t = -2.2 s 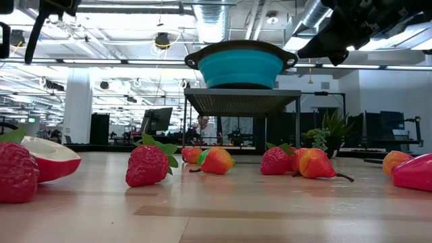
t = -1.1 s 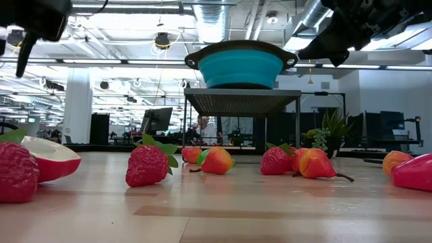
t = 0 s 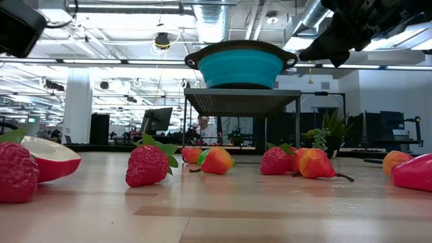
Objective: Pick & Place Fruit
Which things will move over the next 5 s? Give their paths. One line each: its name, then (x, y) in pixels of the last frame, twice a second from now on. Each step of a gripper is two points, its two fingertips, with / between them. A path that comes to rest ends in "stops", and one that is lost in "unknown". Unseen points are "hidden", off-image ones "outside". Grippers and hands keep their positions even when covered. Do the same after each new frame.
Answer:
robot's left gripper: outside outside outside outside outside outside outside (148, 22)/(148, 22) outside outside outside
robot's right gripper: (300, 58)/(300, 58) (300, 57)/(300, 57) (301, 58)/(301, 58) (301, 58)/(301, 58) (301, 58)/(301, 58) (301, 58)/(301, 58) (301, 58)/(301, 58) (301, 58)/(301, 58) (294, 55)/(294, 55) (291, 59)/(291, 59) (292, 60)/(292, 60)

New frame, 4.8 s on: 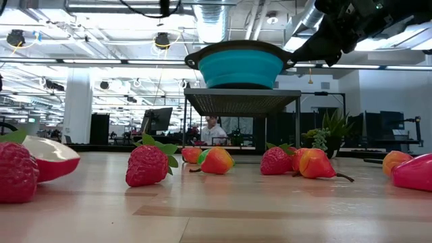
red strawberry with green leaves: hidden (243, 2) (238, 30) hidden hidden hidden hidden hidden hidden hidden hidden
robot's left gripper: outside (243, 14)/(243, 13) (233, 40)/(233, 40) (229, 44)/(229, 44) (233, 38)/(234, 38) (241, 24)/(241, 24) (244, 15)/(244, 15) outside outside outside outside
robot's right gripper: (291, 59)/(291, 59) (293, 62)/(293, 62) (293, 62)/(293, 62) (294, 63)/(294, 63) (294, 63)/(294, 63) (300, 57)/(300, 57) (307, 52)/(307, 52) (307, 52)/(307, 52) (307, 52)/(307, 52) (300, 56)/(300, 56) (299, 59)/(299, 59)

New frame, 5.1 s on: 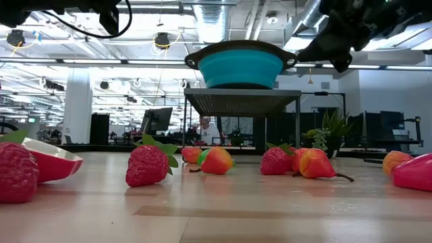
robot's right gripper: (299, 59)/(299, 59) (298, 60)/(298, 60) (313, 65)/(313, 65) (370, 104)/(370, 106) (403, 138)/(408, 148) (394, 168)/(405, 175) (395, 171)/(406, 178) (398, 170)/(408, 178) (394, 162)/(402, 169) (398, 164)/(401, 167) (397, 164)/(399, 167)

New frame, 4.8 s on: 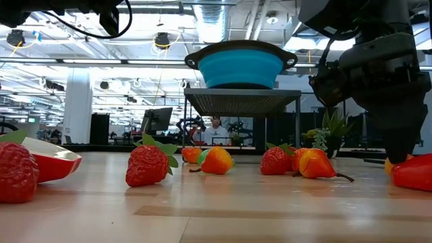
orange-red pear: (402, 165) (401, 165) (384, 160) (367, 127) (341, 93) (294, 45) (257, 11) (254, 37) hidden hidden hidden
robot's right gripper: (397, 164)/(400, 167) (397, 164)/(398, 167) (378, 160)/(379, 163) (361, 119)/(362, 125) (341, 87)/(340, 95) (291, 33)/(290, 44) (254, 5)/(255, 14) (252, 33)/(255, 39) (255, 41)/(262, 52) (298, 10)/(296, 29) outside/(344, 3)

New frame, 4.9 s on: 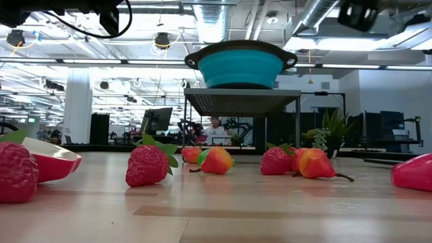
glossy red pepper: (423, 173) (423, 173) (423, 173) (423, 173) (423, 173) (423, 173) (419, 171) (411, 167) (403, 164) (396, 162) (390, 165)
robot's right gripper: outside outside outside (411, 71)/(411, 71) outside outside outside (429, 180)/(428, 188) (397, 166)/(397, 166) (393, 165)/(391, 165) (383, 169)/(382, 168)

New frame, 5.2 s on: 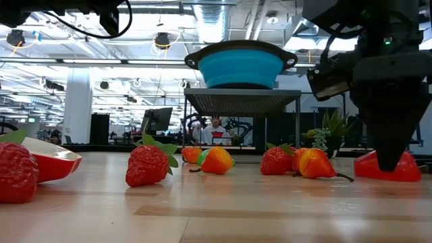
robot's right gripper: (385, 171)/(383, 170) (385, 171)/(383, 170) (386, 172)/(383, 170) (384, 171)/(378, 170) (384, 171)/(378, 170) (375, 170)/(371, 168) (383, 175)/(373, 172) (381, 180)/(372, 175) (383, 178)/(374, 174) (391, 178)/(377, 174) (385, 177)/(369, 173)

